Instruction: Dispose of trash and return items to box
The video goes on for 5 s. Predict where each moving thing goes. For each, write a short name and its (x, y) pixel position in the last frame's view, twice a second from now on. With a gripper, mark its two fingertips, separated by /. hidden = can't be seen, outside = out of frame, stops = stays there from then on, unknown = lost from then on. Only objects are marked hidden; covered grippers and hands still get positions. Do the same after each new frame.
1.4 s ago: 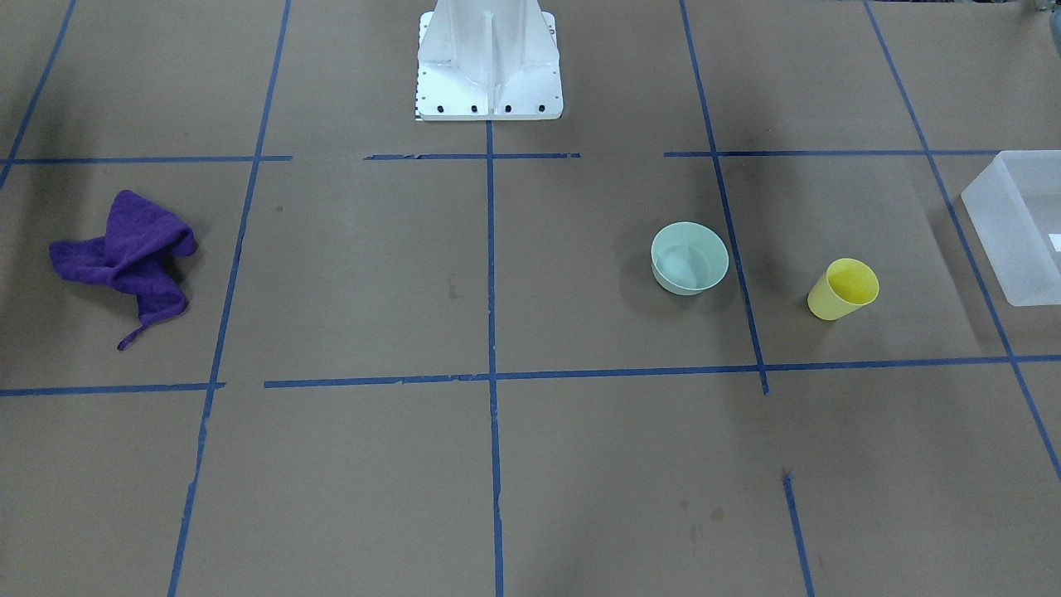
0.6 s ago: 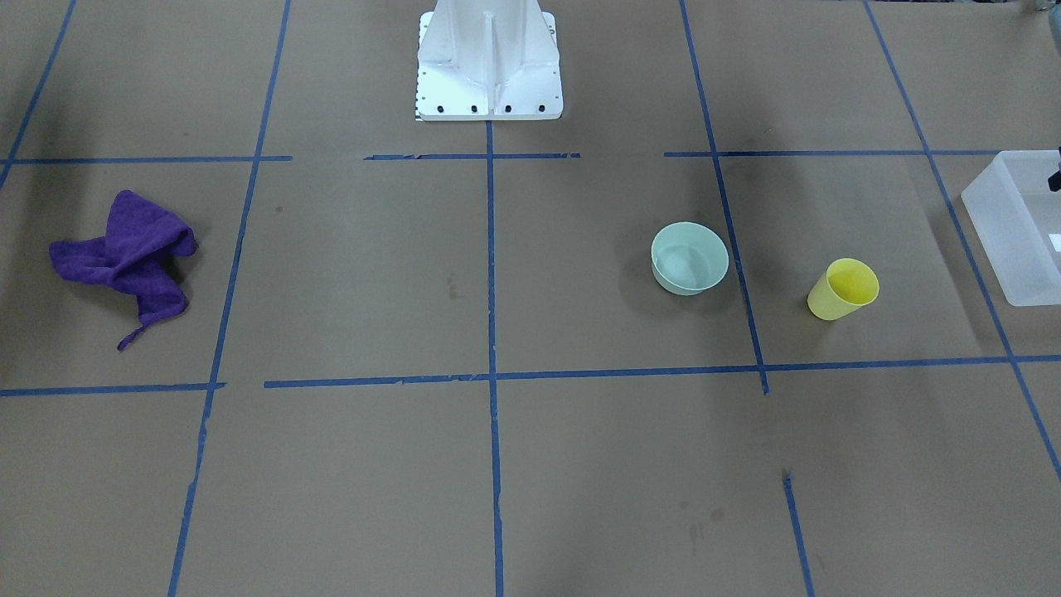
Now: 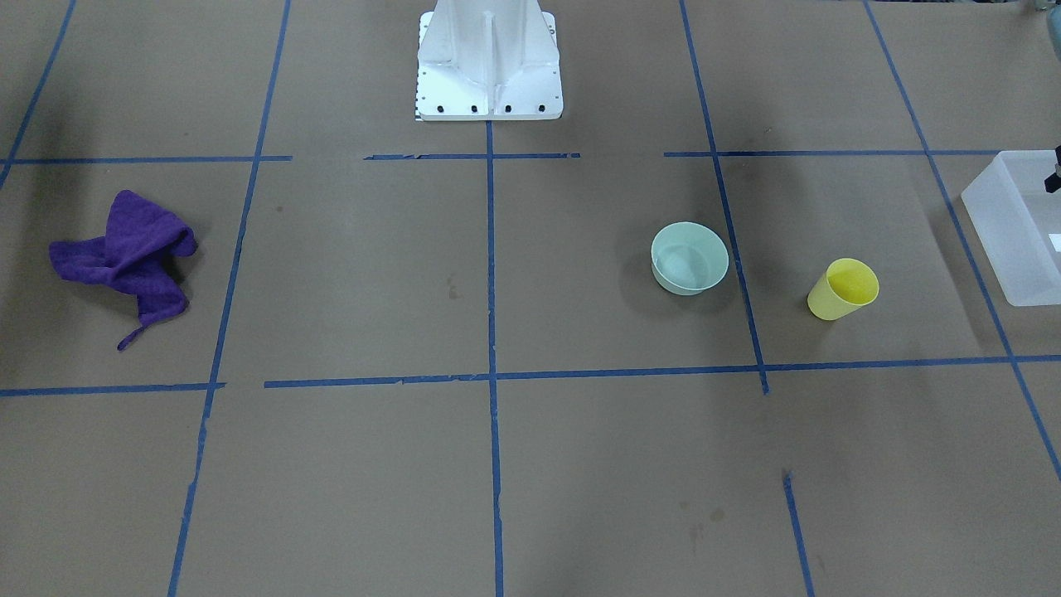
yellow cup: (842, 290) (842, 290) (842, 290) (842, 290) (842, 290) (842, 290) (842, 290) (842, 290) (842, 290) (856, 288) (873, 286)
robot's left gripper: outside/(1049, 189) outside/(1051, 195) outside/(1049, 198) outside/(1009, 217) (1009, 260)/(950, 249) (983, 279)/(924, 269) (944, 291)/(888, 283) (908, 292)/(854, 282) (886, 290)/(843, 281) (861, 286)/(858, 286) (875, 283)/(873, 283)
robot's right gripper: outside outside outside outside outside outside outside outside outside outside (1, 215)/outside

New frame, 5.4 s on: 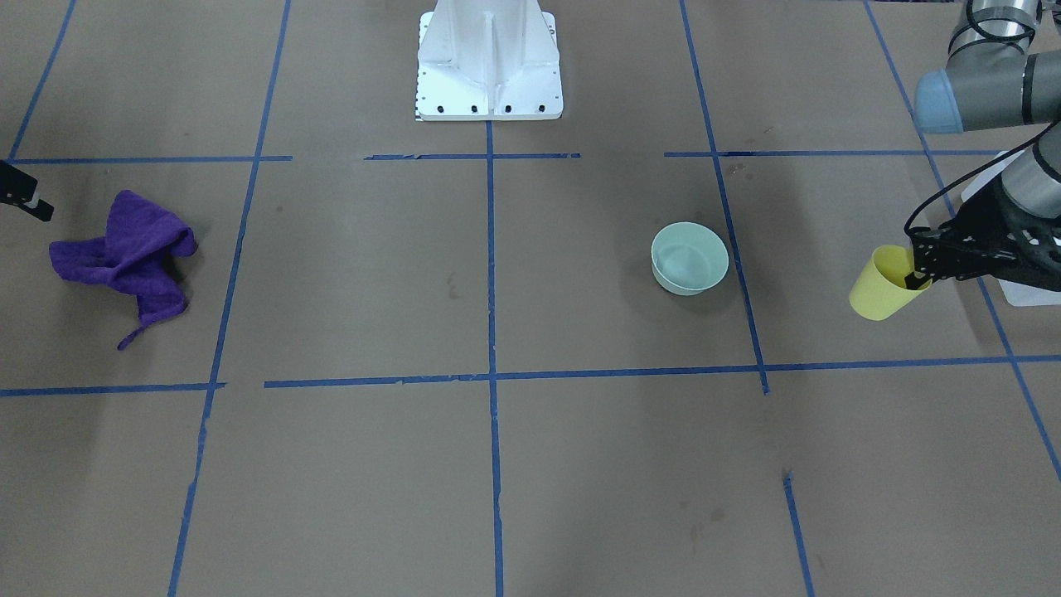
yellow cup: (887, 284) (965, 274) (1011, 265) (1034, 256) (1056, 247) hidden hidden hidden hidden hidden (1054, 224)
purple cloth: (129, 255) (129, 255) (129, 255) (129, 255) (129, 255) (125, 257) (116, 260) (89, 262) (33, 250) hidden hidden
robot's left gripper: (923, 288)/(921, 287) (1019, 276)/(1016, 276) outside outside outside outside outside outside outside outside outside
robot's right gripper: (65, 221)/(6, 228) (110, 226)/(51, 231) (148, 235)/(91, 234) (159, 253)/(102, 247) (156, 261)/(102, 253) (130, 259)/(113, 257) (84, 248)/(83, 248) (46, 234)/(45, 234) outside outside outside

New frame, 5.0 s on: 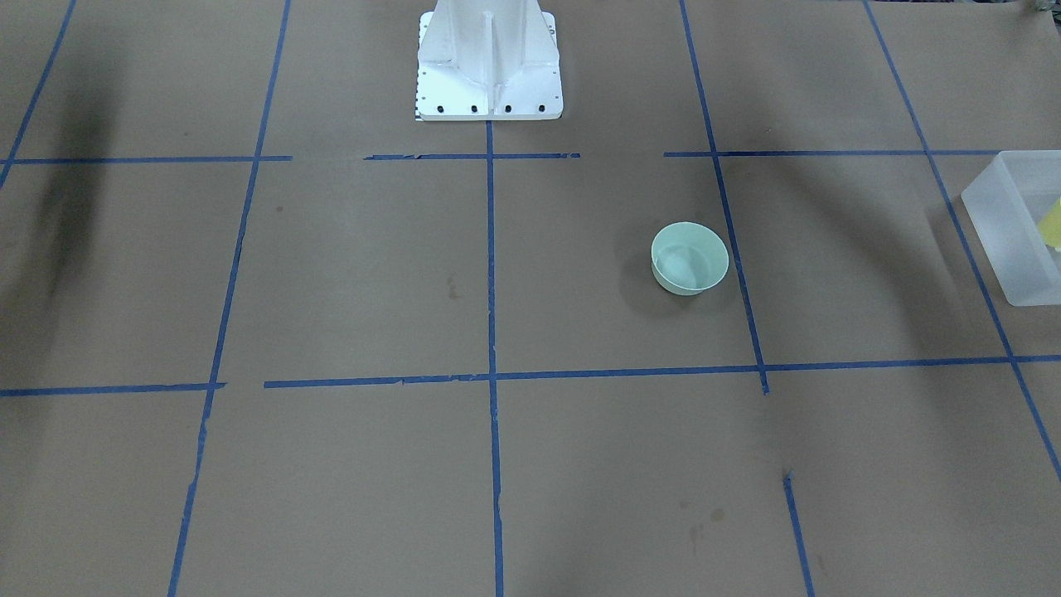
mint green bowl: (690, 259) (690, 259) (690, 259) (690, 259) (690, 259) (690, 259) (690, 259) (690, 259) (690, 259) (710, 262) (734, 265)
robot's left gripper: outside outside outside outside (1038, 281)/(983, 272) (905, 268)/(856, 258) (806, 256)/(759, 251) (744, 255)/(698, 253) (739, 266)/(697, 267) (717, 269)/(715, 269) (774, 267)/(772, 267)

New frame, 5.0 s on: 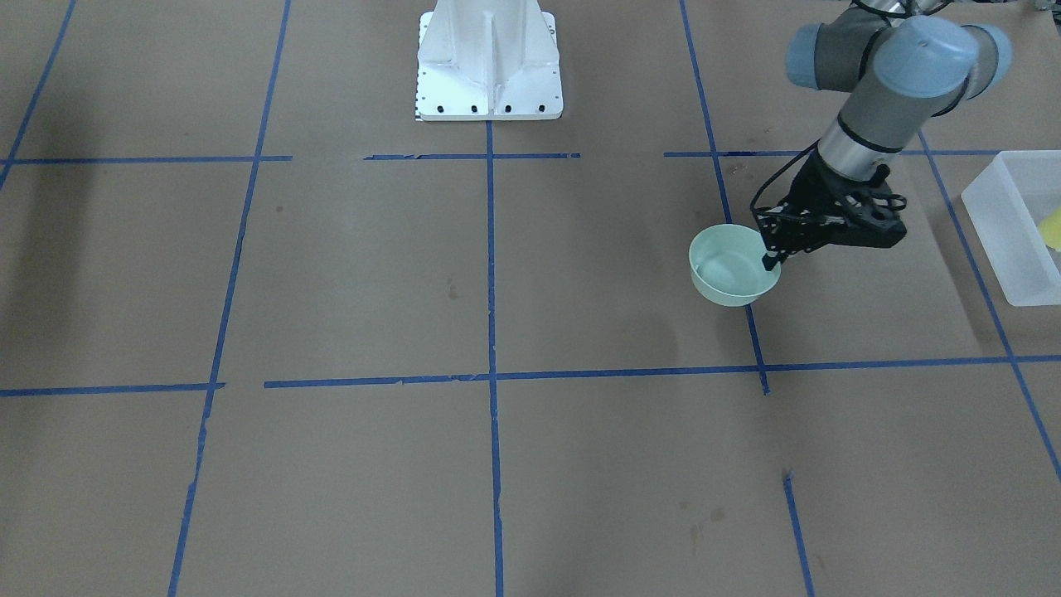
robot's left gripper: (765, 266)/(763, 266) (977, 256)/(975, 256) outside outside outside outside outside outside outside outside outside/(1038, 202)

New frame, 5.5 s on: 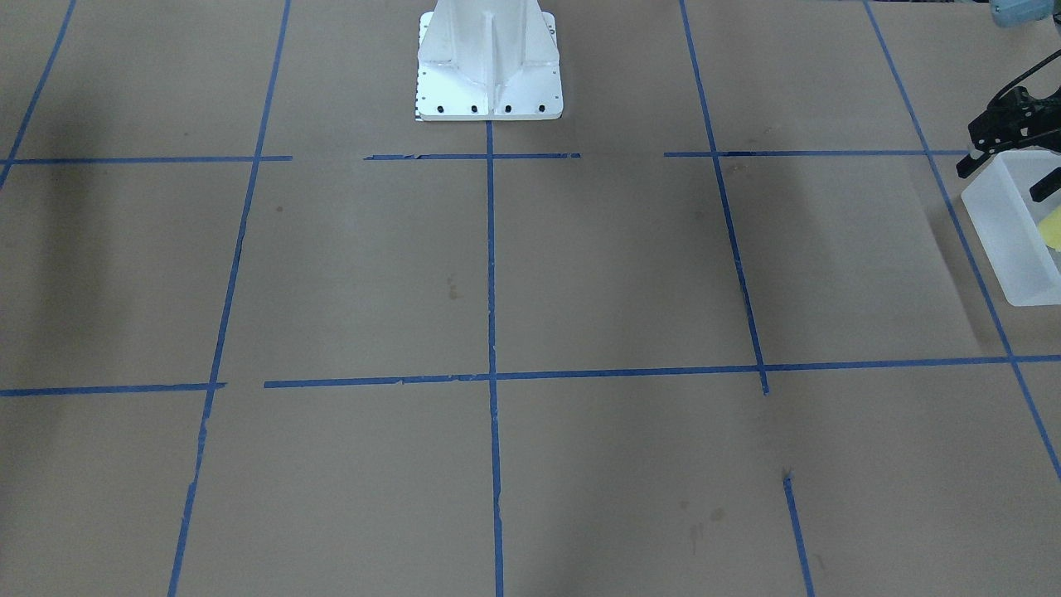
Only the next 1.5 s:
robot's left gripper: (1030, 198)/(963, 175) (1058, 195)/(987, 176) outside/(1022, 192) outside/(1017, 196)

